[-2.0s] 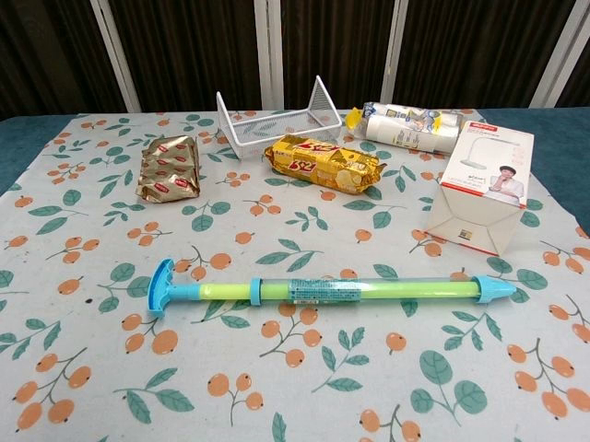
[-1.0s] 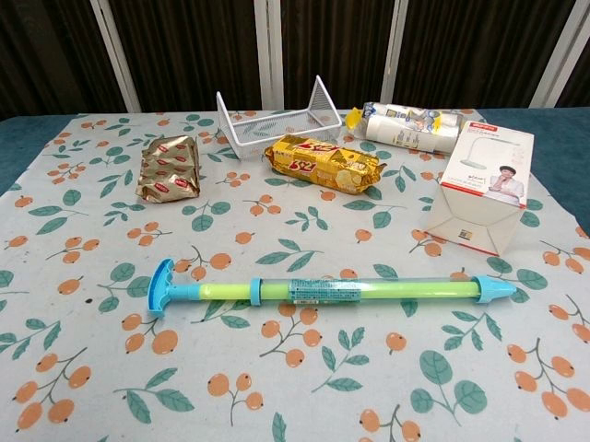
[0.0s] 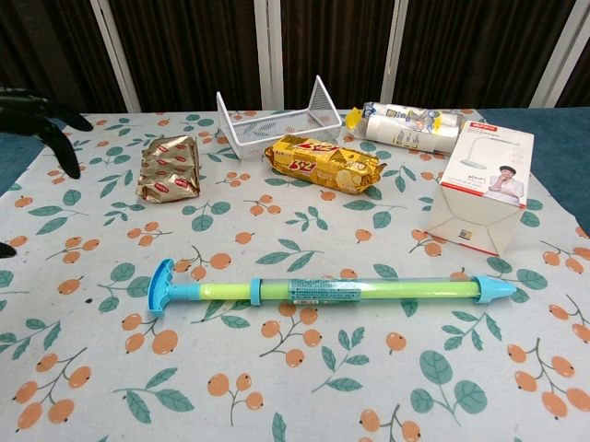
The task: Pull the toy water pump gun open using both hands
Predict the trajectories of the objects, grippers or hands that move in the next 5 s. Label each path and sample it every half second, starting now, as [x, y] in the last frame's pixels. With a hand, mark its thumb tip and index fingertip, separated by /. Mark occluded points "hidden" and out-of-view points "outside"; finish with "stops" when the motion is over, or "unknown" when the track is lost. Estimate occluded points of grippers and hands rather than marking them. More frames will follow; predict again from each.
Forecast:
blue and green toy water pump gun: [333, 290] [333, 290] [333, 290] [333, 290] [332, 298] [313, 296] [315, 293] [324, 293] [328, 295] [333, 297] [335, 298]
left robot hand: [14, 252]/[76, 176] [124, 283]/[159, 235] [170, 291]/[194, 253] [189, 305]/[206, 274] [186, 311]/[193, 291] [166, 295]/[171, 274] [169, 288]/[173, 269] [177, 290]/[181, 269] [181, 294]/[185, 273] [186, 294]/[190, 273] [189, 295]/[192, 274]
right robot hand: outside outside outside outside outside outside outside [542, 308]/[496, 208] [481, 317]/[449, 244] [478, 323]/[452, 269] [479, 327]/[459, 285]

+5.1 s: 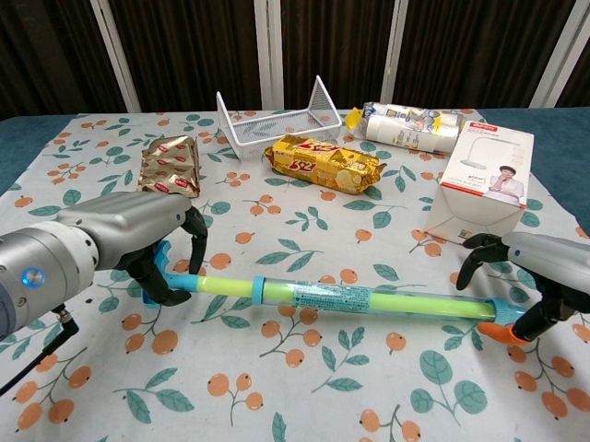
blue and green toy water pump gun: [336, 298] [336, 299] [337, 297] [338, 288] [334, 281] [327, 273] [321, 264] [315, 257] [310, 254] [309, 269] [312, 274]
left robot hand: [189, 296]/[193, 274] [188, 296]/[192, 275] [184, 296]/[186, 275] [170, 292]/[171, 271] [144, 285]/[145, 265] [110, 278]/[110, 257] [79, 271]/[78, 251] [54, 269]/[53, 249] [36, 264]/[35, 245] [18, 289]/[62, 209] [3, 273]/[30, 174]
right robot hand: [479, 328]/[460, 288] [480, 331]/[466, 297] [482, 324]/[474, 297] [494, 312]/[487, 286] [514, 303]/[506, 279] [533, 294]/[525, 270] [550, 283]/[543, 259] [566, 271]/[559, 249] [573, 267]/[567, 245] [587, 282]/[558, 204] outside

